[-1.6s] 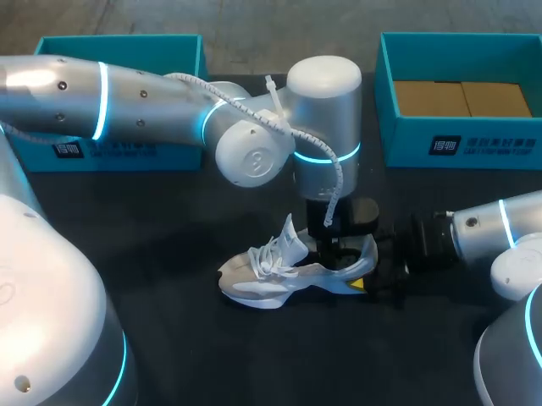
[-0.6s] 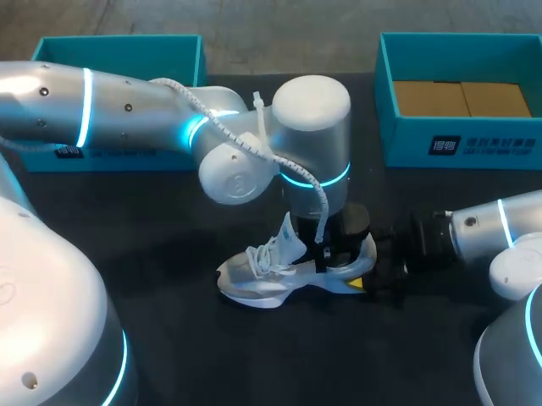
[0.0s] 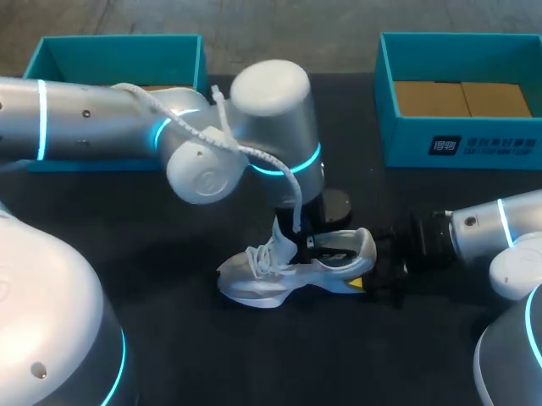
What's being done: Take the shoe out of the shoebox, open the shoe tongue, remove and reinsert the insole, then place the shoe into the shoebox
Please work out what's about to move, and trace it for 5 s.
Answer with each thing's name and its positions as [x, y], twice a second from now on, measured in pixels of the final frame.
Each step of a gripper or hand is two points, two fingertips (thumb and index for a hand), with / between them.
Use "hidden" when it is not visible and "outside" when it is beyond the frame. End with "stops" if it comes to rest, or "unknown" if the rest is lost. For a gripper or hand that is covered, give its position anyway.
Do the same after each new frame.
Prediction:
blue and black insole: [298, 267] [299, 265] [300, 264] [301, 262] [306, 261] [310, 261] stops
robot's left gripper: [310, 261]/[310, 262] [306, 253]/[306, 254] [306, 250]/[306, 250] [316, 254]/[316, 255] [331, 257]/[331, 258] [334, 248]/[331, 267] [330, 249]/[326, 272] [330, 257]/[328, 269] [332, 259]/[332, 259] [326, 260]/[326, 260] [317, 250]/[317, 250]

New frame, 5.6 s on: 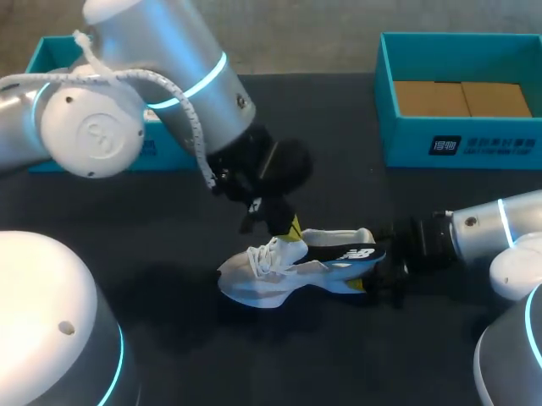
human hand on the left: outside outside outside outside outside outside outside outside [272, 10]/[278, 8] [295, 12]/[302, 12] [307, 9]/[313, 10]
robot's left gripper: [295, 238]/[295, 239] [290, 229]/[283, 249] [301, 233]/[292, 266] [317, 243]/[312, 269] [325, 246]/[321, 272] [331, 247]/[328, 274] [336, 254]/[335, 278] [337, 250]/[336, 272] [341, 245]/[341, 265] [340, 247]/[340, 259] [341, 254]/[341, 257]

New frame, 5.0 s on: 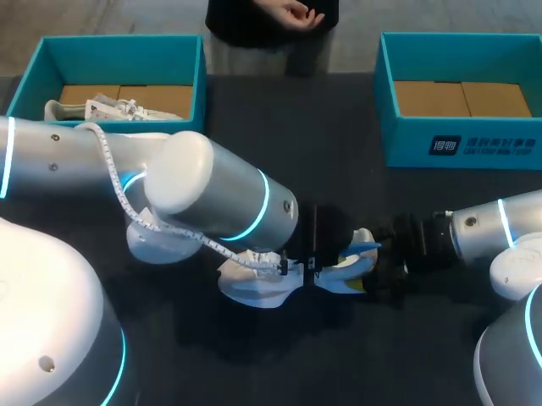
blue and black insole: [311, 259] [312, 254] [323, 247] [343, 236] [355, 220] [368, 204] [379, 190] [386, 187] [407, 156] [406, 148] [373, 140]
robot's left gripper: [341, 254]/[341, 257] [342, 244]/[342, 247] [352, 233]/[352, 236] [378, 219]/[377, 222] [396, 191]/[395, 194] [400, 181]/[399, 184] [400, 181]/[399, 183] [410, 172]/[409, 175] [432, 131]/[432, 133] [426, 110]/[427, 111] [388, 94]/[388, 94]

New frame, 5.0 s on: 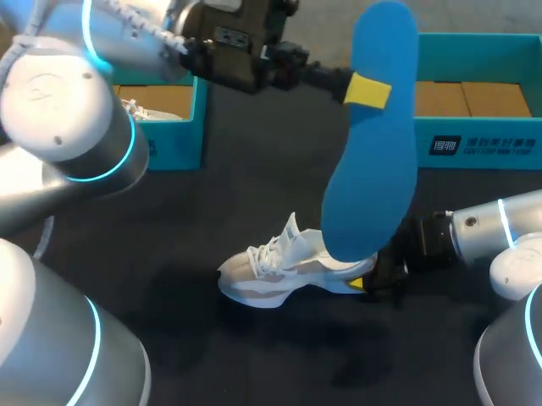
blue and black insole: [373, 140] [356, 134] [339, 151] [326, 165] stops
robot's left gripper: [388, 94]/[388, 94] [365, 84]/[365, 85] [345, 109]/[345, 110] [334, 117]/[334, 118] stops
robot's right gripper: [347, 282]/[346, 249] [347, 282]/[346, 249] [347, 282]/[346, 249] [347, 282]/[346, 249] [347, 282]/[346, 249] [349, 283]/[349, 246] [353, 279]/[354, 241] [363, 270]/[367, 231] [369, 266]/[372, 226] [371, 259]/[373, 217] [373, 255]/[375, 214]

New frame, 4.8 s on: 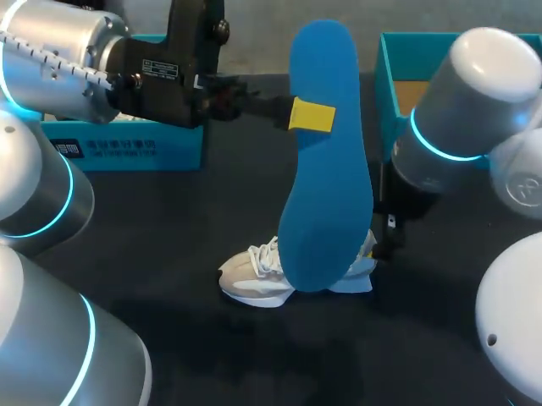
white and beige sneaker: [297, 267] [297, 267] [297, 267] [297, 267] [297, 267] [297, 267] [297, 268] [296, 270] [292, 264] [282, 244] [273, 227]
robot's right gripper: [374, 256]/[375, 215] [372, 256]/[374, 214] [371, 255]/[373, 214] [364, 249]/[364, 206] [344, 237]/[339, 196] [328, 250]/[323, 212] [324, 252]/[321, 228] [323, 245]/[323, 243] [324, 246]/[324, 244] [315, 235]/[315, 233] [310, 223]/[312, 222]

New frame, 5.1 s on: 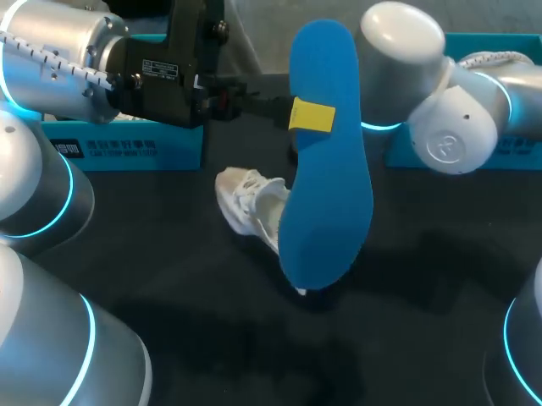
white and beige sneaker: [271, 224] [276, 213] [281, 222] [282, 223] stops
robot's right gripper: [308, 223]/[310, 222] [302, 222]/[304, 222] [304, 230]/[306, 230] [301, 232]/[303, 232] [300, 238]/[302, 238] [281, 228]/[313, 231] [281, 210]/[323, 215] [283, 211]/[325, 215] [279, 199]/[321, 208] [306, 161]/[341, 181] [342, 110]/[359, 143]

